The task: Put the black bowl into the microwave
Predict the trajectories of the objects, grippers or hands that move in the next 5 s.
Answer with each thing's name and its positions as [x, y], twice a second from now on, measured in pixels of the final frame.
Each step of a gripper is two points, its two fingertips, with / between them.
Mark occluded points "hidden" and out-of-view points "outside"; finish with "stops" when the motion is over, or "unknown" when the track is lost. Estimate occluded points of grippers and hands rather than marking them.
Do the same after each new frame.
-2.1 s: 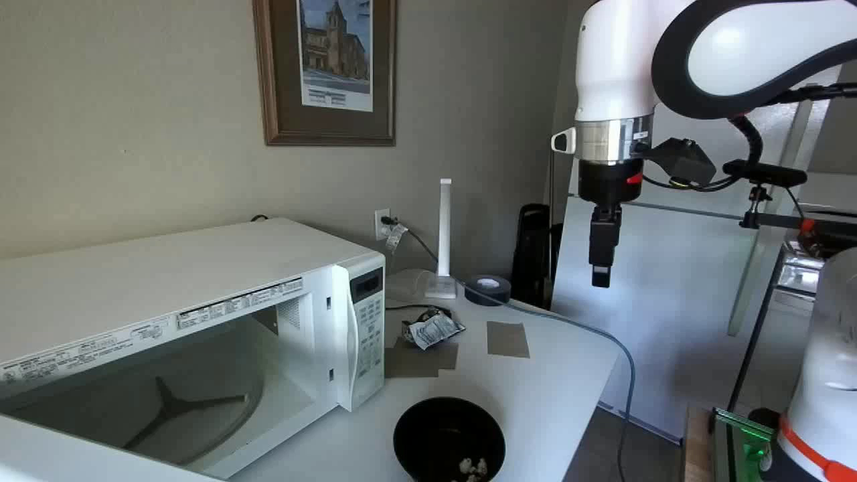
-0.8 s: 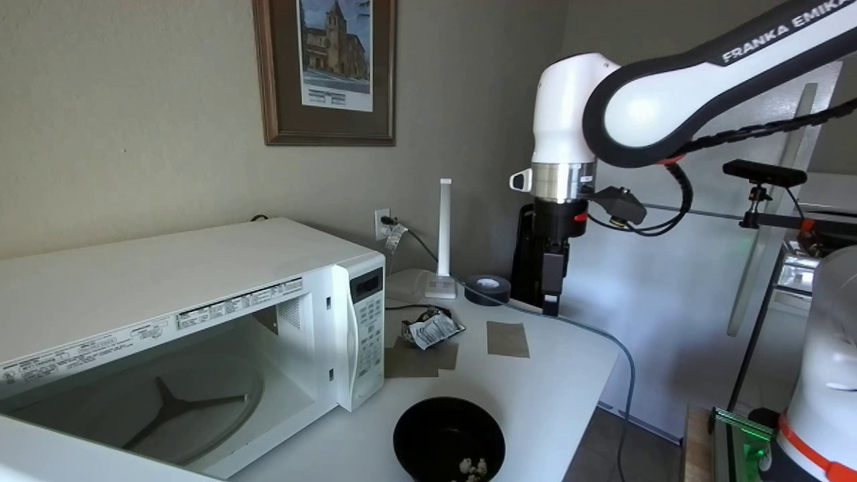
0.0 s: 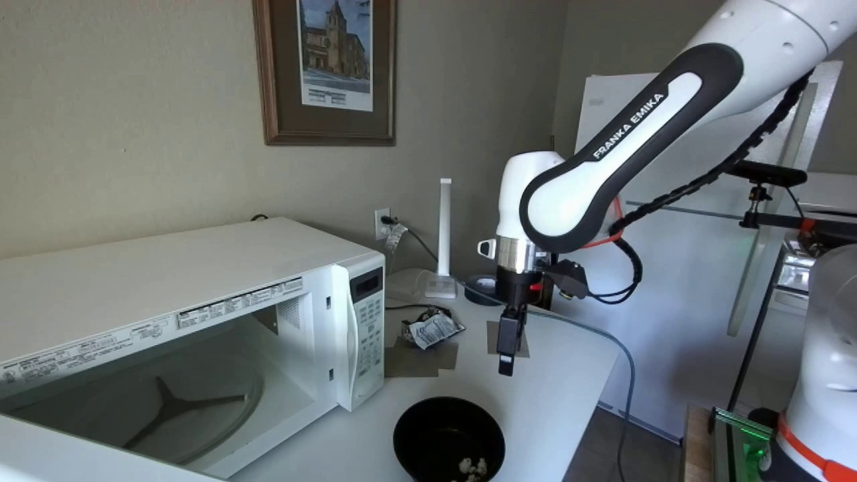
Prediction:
black bowl: [449, 443] [449, 443] [449, 443] [449, 443] [449, 443] [447, 443] [445, 443] [422, 449] [369, 444] [345, 438] [326, 432]
gripper: [514, 351]/[507, 374] [497, 379]/[482, 401] [493, 382]/[478, 403] [493, 394]/[475, 414] [490, 404]/[470, 420] [480, 423]/[471, 429] [472, 429]/[470, 430] [458, 438]/[456, 439] [412, 439]/[410, 440] [385, 431]/[383, 431] [382, 428]/[379, 428]

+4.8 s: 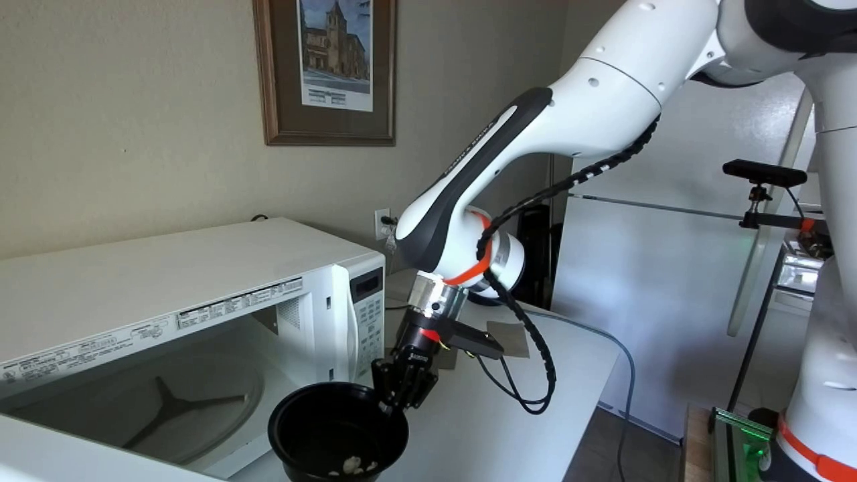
black bowl: [339, 435] [305, 428] [260, 427] [242, 424] [225, 420] [205, 419] [200, 419] [195, 419] stops
gripper: [386, 430]/[383, 430] [357, 421]/[354, 422] [320, 426]/[316, 426] [301, 426]/[297, 426] [285, 426]/[281, 425] [265, 431]/[261, 430] [251, 434]/[248, 433] [248, 430]/[236, 424] [257, 429]/[217, 410] [260, 426]/[208, 406] [274, 416]/[219, 405]

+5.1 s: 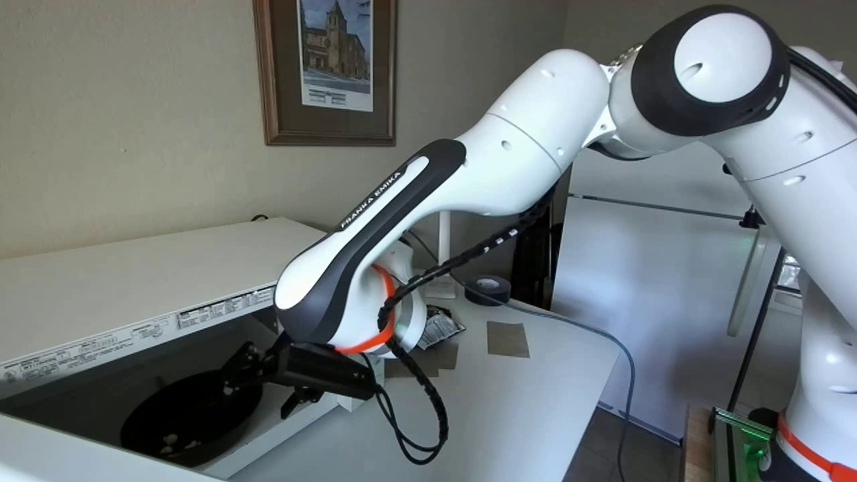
white microwave door: [83, 469] [83, 469] [83, 469] [83, 469] [83, 469] [83, 469] [83, 469] [83, 469] [83, 469] [86, 469] [133, 467]
gripper: [280, 414]/[225, 405] [305, 403]/[251, 404] [284, 360]/[237, 362] [264, 367]/[238, 376] [252, 371]/[251, 396] [217, 365]/[235, 398] [165, 430]/[251, 481] outside outside outside outside

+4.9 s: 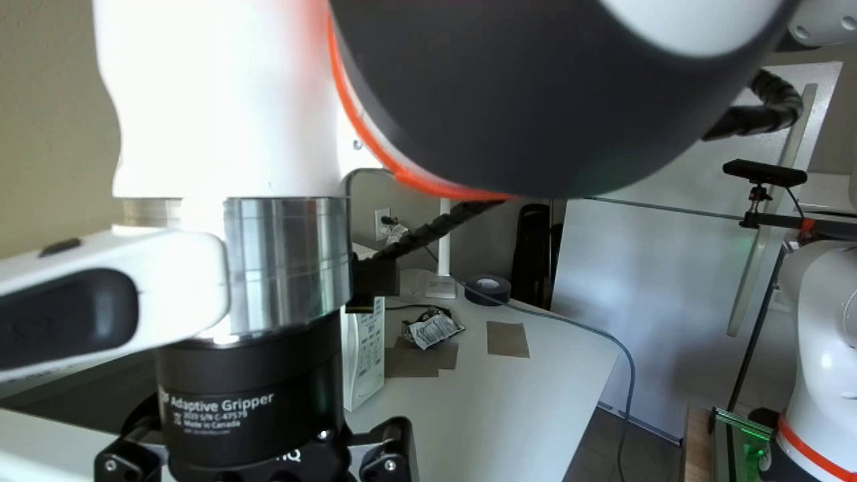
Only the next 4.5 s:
white microwave door: [114, 469] [182, 464] [208, 449] [201, 423] [188, 409] [184, 404] stops
gripper: outside outside [273, 444]/[359, 468] [281, 401]/[329, 448] [293, 356]/[306, 408] [312, 335]/[297, 384] [318, 315]/[288, 359] [319, 311]/[286, 355] [343, 266]/[314, 309] [369, 225]/[342, 263]

